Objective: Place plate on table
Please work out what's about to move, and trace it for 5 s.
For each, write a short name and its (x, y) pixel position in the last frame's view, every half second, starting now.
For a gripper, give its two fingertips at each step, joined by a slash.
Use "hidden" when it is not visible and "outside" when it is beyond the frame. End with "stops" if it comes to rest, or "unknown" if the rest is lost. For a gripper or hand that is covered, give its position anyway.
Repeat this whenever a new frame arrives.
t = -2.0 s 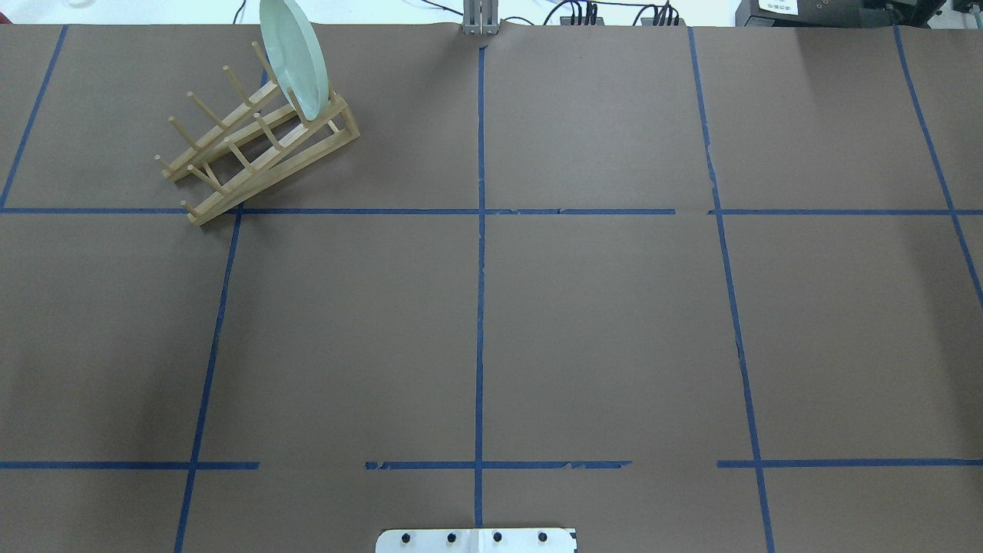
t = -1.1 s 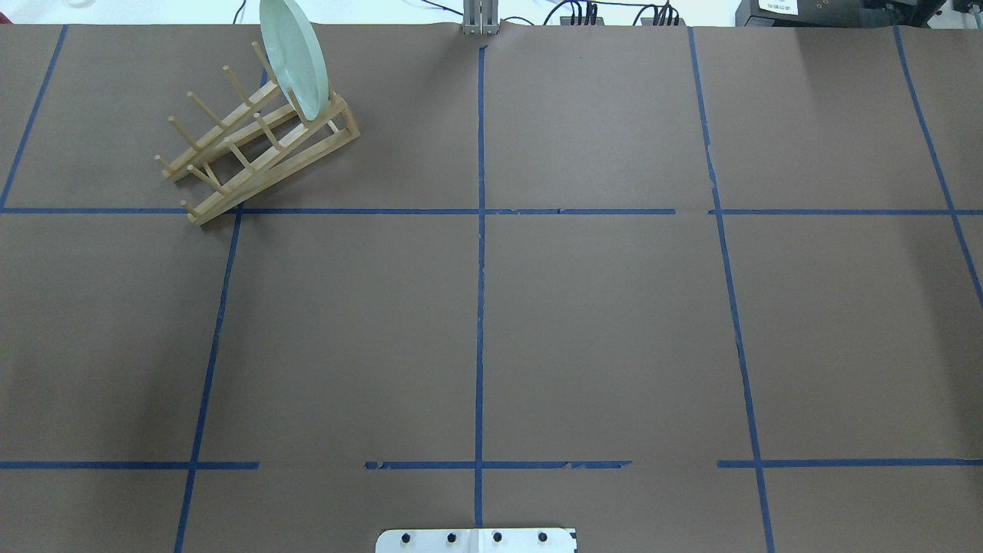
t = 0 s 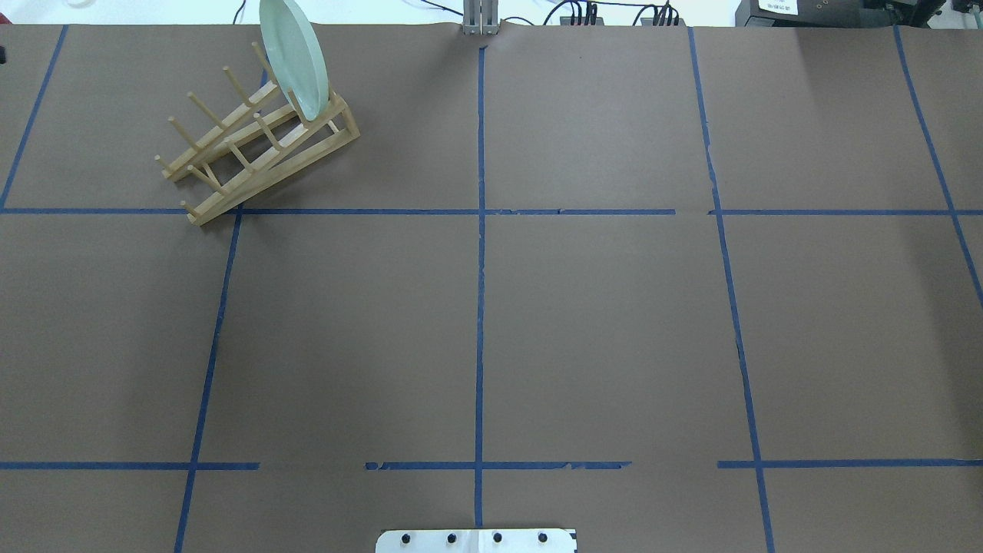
pale green plate: (293, 55) (293, 55) (293, 55) (293, 55) (293, 55) (294, 55) (303, 55) (294, 18) (310, 40) (343, 170) (360, 305)
wooden dish rack: (261, 146) (261, 146) (261, 146) (261, 146) (261, 146) (261, 146) (266, 141) (270, 132) stops
robot's left gripper: outside/(2, 61) (98, 47)/(135, 1) (183, 35)/outside (226, 33)/outside (250, 43)/(279, 4) (276, 22)/outside (303, 12)/outside outside outside (377, 122)/(380, 119) (398, 262)/(400, 261)

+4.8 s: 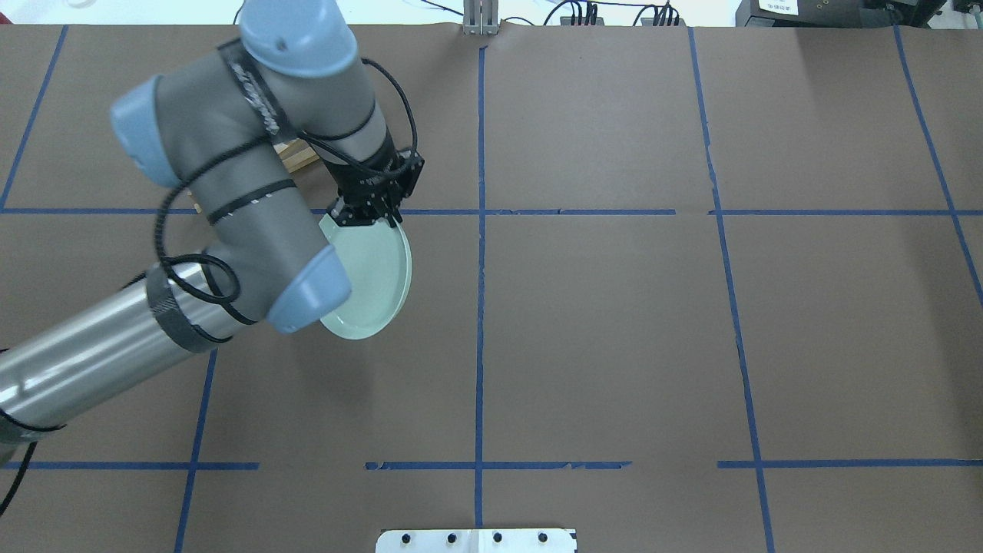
pale green plate: (363, 275) (357, 329) (349, 332) stops
robot's left gripper: (392, 216)/(395, 214) (394, 283)/(397, 282) (387, 285)/(390, 284) (365, 291)/(400, 278) (257, 158)/(320, 139) (53, 102)/(122, 93) outside outside outside outside outside

